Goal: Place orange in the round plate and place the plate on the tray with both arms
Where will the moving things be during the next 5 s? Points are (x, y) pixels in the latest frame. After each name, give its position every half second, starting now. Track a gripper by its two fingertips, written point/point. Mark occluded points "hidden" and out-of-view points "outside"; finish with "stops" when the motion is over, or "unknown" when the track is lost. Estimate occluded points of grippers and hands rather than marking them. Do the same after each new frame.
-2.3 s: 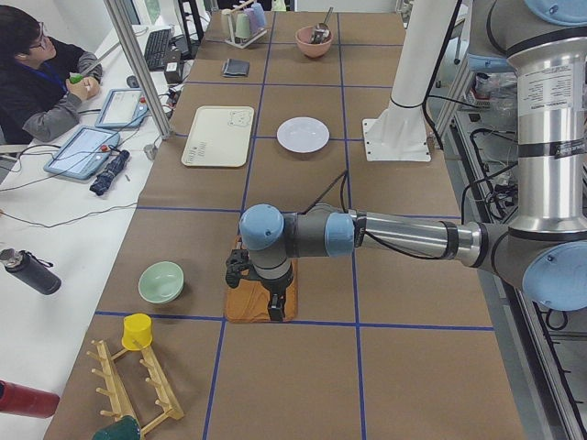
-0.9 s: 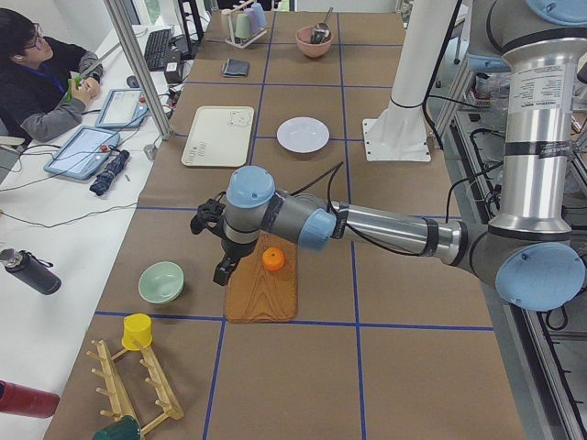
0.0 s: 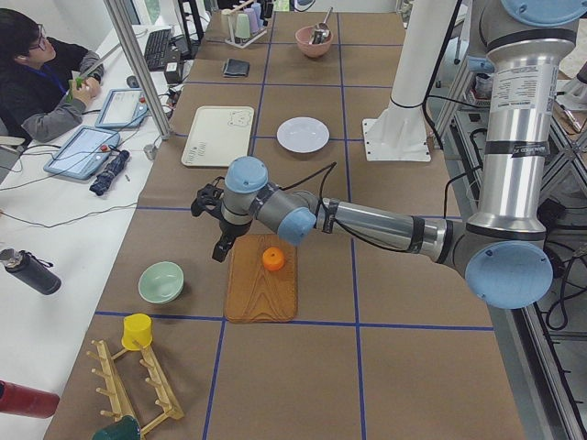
orange: (273, 259) (273, 259) (273, 259) (273, 259) (271, 251) (267, 226) (266, 185) (265, 148) (278, 144) (290, 139) (300, 136)
robot's left gripper: (223, 257)/(238, 232) (249, 254)/(258, 230) (261, 262)/(270, 239) (271, 268)/(280, 245) (271, 269)/(278, 252) (263, 239)/(270, 222) (255, 197)/(259, 180) (269, 157)/(271, 143) (293, 138)/(293, 126) (300, 138)/(300, 127) (302, 142)/(301, 129)
robot's right gripper: (265, 28)/(263, 22) (268, 46)/(269, 41) (270, 52)/(271, 46) (271, 53)/(272, 47) (271, 53)/(272, 48) (271, 54)/(272, 48) (271, 55)/(272, 49) (271, 56)/(272, 51) stops

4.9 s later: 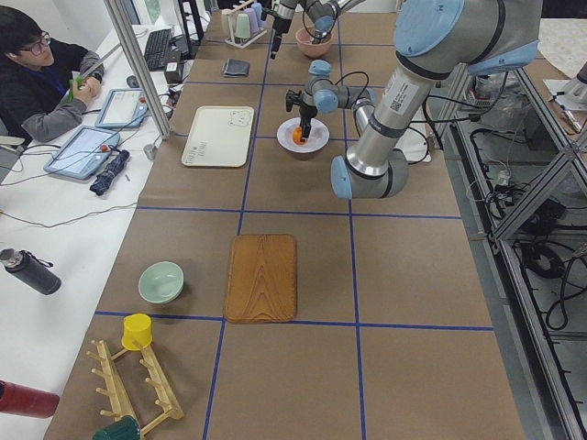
robot's left gripper: (302, 142)/(301, 128) (298, 135)/(298, 121) (269, 145)/(274, 130) (230, 186)/(243, 171) (216, 251)/(233, 230) (227, 319)/(244, 288) (236, 330)/(251, 298) stops
robot's right gripper: (272, 60)/(273, 53) (270, 59)/(272, 54) (271, 66)/(276, 65) (281, 77)/(289, 80) (290, 82)/(299, 87) (305, 94)/(314, 99) (314, 117)/(322, 120) (315, 123)/(320, 125) (314, 124)/(318, 125) (310, 127)/(315, 128) (309, 128)/(311, 129)

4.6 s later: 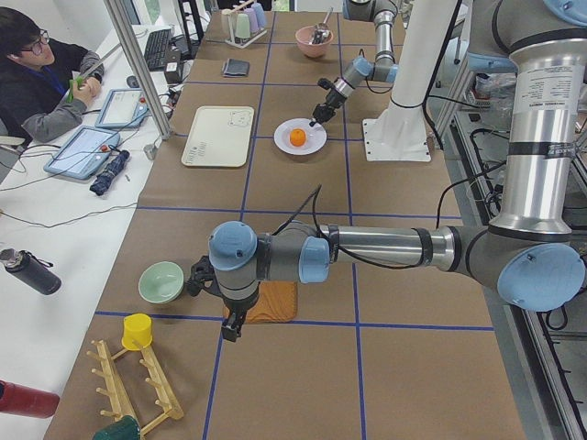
orange: (297, 137) (290, 136) (283, 134) (274, 132) (248, 129) (222, 125) (208, 127) (207, 131) stops
white round plate: (300, 137) (294, 133) (288, 130) (280, 126) (255, 123) (229, 120) (215, 122) (214, 127) stops
robot's left gripper: (237, 334)/(252, 300) (237, 334)/(252, 300) (237, 334)/(252, 300) (240, 335)/(255, 301) (250, 330)/(261, 296) (254, 325)/(264, 291) stops
robot's right gripper: (310, 127)/(314, 129) (308, 128)/(310, 128) (299, 116)/(300, 116) (292, 107)/(292, 107) (272, 93)/(272, 94) (241, 100)/(242, 101) (227, 109)/(228, 109) (225, 108)/(231, 112) (230, 106)/(244, 107) (238, 89)/(247, 80) (245, 48)/(247, 37)

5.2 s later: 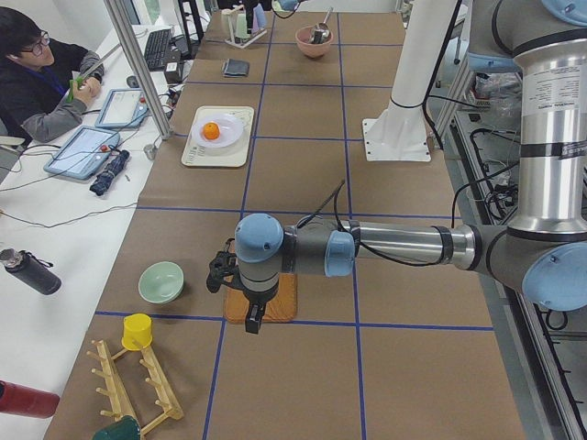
robot's left gripper: (256, 326)/(265, 292) (267, 335)/(275, 300) (274, 338)/(282, 303) (275, 336)/(282, 301) (275, 333)/(283, 298) (278, 333)/(286, 299) (280, 335)/(287, 300) stops
robot's right gripper: (250, 35)/(249, 24) (269, 16)/(265, 6) (288, 12)/(285, 3) (290, 11)/(287, 3) (290, 11)/(287, 2) (290, 10)/(288, 1) (291, 9)/(288, 0) (289, 6)/outside stops

